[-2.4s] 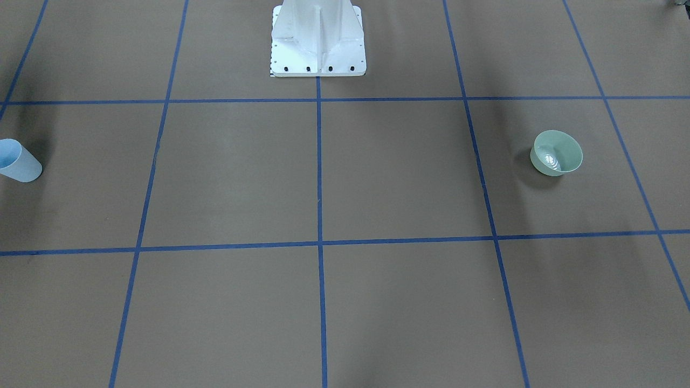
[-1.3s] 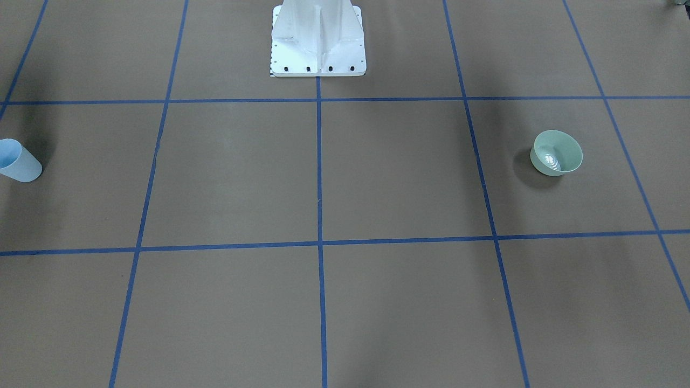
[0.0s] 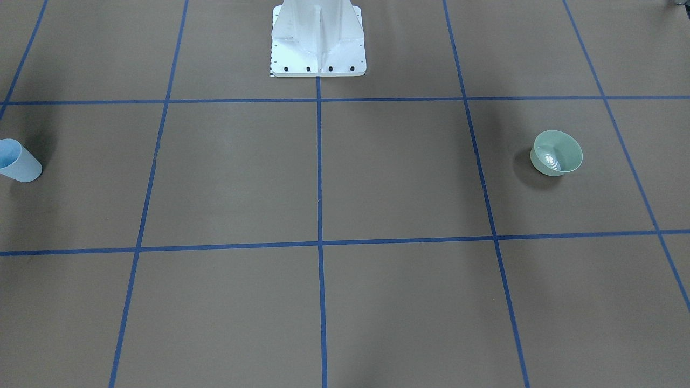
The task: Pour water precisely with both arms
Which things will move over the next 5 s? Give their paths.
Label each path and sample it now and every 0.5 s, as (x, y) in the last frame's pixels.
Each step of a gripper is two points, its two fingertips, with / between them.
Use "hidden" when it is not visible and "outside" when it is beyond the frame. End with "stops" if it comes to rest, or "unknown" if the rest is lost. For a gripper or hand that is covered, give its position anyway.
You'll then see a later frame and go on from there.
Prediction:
pale green bowl: (556, 153) (556, 153) (556, 153) (556, 153) (556, 153) (556, 153) (520, 159) (483, 165) (422, 172) (353, 179) (332, 182)
robot's left gripper: outside outside/(671, 152) (650, 154)/(616, 149) (611, 158)/(579, 154) (599, 159)/(570, 155) (579, 159)/(568, 158) (558, 156)/(557, 156) (515, 168)/(514, 167) (438, 174)/(437, 174) (363, 184)/(363, 184) (344, 191)/(342, 191)

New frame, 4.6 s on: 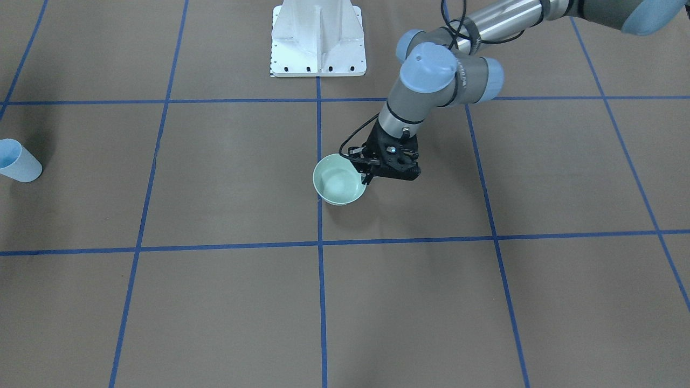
pale green bowl: (339, 180) (330, 183) (321, 186) stops
robot's left gripper: (353, 187)/(352, 187) (347, 192)/(339, 191) (391, 189)/(352, 183) (526, 192)/(482, 179) (684, 200)/(632, 183) outside outside stops
robot's right gripper: outside outside outside outside (56, 143)/(7, 134) (64, 141)/(20, 124) (58, 146)/(23, 123) (49, 155)/(20, 130) (45, 163)/(19, 137) (38, 169)/(14, 143) (24, 173)/(1, 146)

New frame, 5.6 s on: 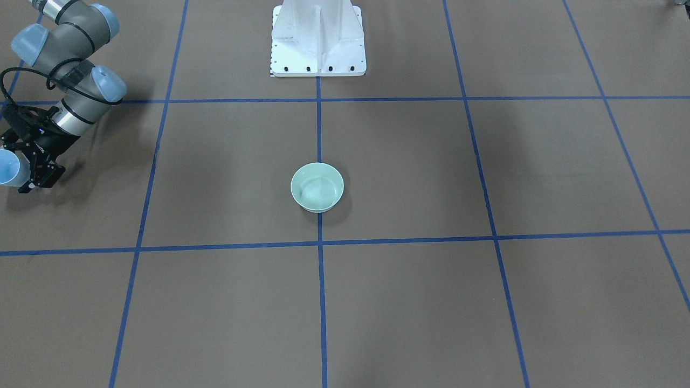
light blue cup: (12, 169) (5, 171) (1, 175) (2, 186) (41, 194) (89, 199) (160, 196) (203, 182) (241, 166) (280, 151) (290, 147)
robot's right gripper: (26, 193)/(4, 165) (12, 195)/outside outside (4, 209)/outside (52, 222)/(26, 209) (122, 221)/(89, 218) (192, 209)/(159, 216) (240, 184)/(212, 199) (280, 160)/(258, 178) (302, 152)/(281, 170) (303, 152)/(282, 169)

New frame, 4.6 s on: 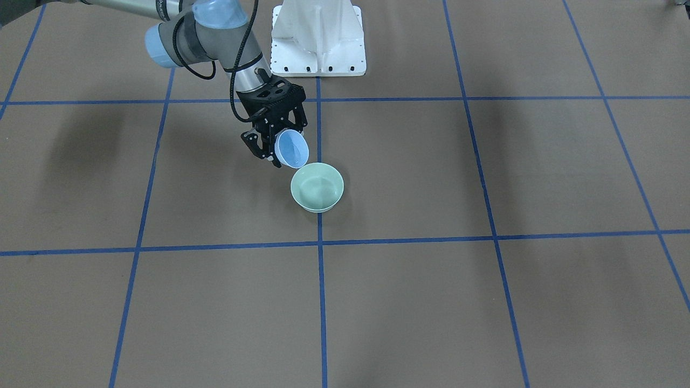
light blue cup: (288, 148) (290, 147) (293, 147) (295, 146) (295, 146) (296, 145) (298, 144) (303, 143) (308, 143) (295, 151) (251, 165)
robot's right gripper: (304, 152)/(283, 169) (303, 153)/(281, 169) (307, 151)/(286, 166) (308, 150)/(286, 164) (307, 150)/(285, 164) (307, 148)/(285, 162) (308, 147)/(286, 161) (317, 147)/(294, 162) (327, 147)/(301, 161) (326, 158)/(296, 170) (285, 184)/(255, 189)

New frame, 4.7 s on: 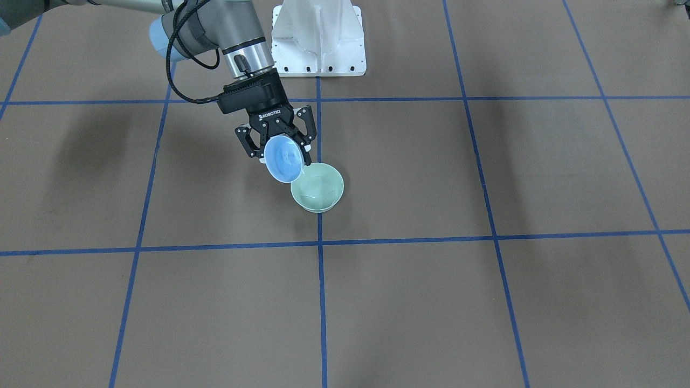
light blue cup: (285, 157) (220, 172) (155, 186) (107, 196) (77, 203) (55, 208) stops
robot's right gripper: (313, 168)/(282, 177) (252, 198)/(221, 200) (183, 213)/(153, 210) (114, 216)/(87, 212) (79, 228)/(51, 222) (76, 227)/(37, 218) (62, 229)/(21, 219) (36, 234)/outside (37, 239)/outside (47, 256)/outside (18, 254)/outside

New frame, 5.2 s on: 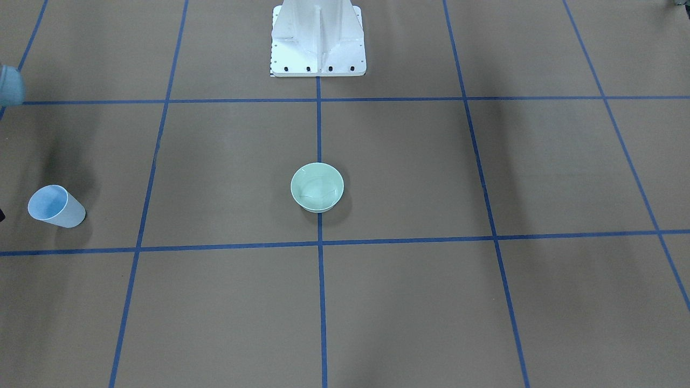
robot's left gripper: outside outside outside outside outside outside outside outside outside (637, 173)/(594, 161) (514, 173)/(475, 165)
robot's right gripper: (2, 250)/outside outside outside outside outside outside stops

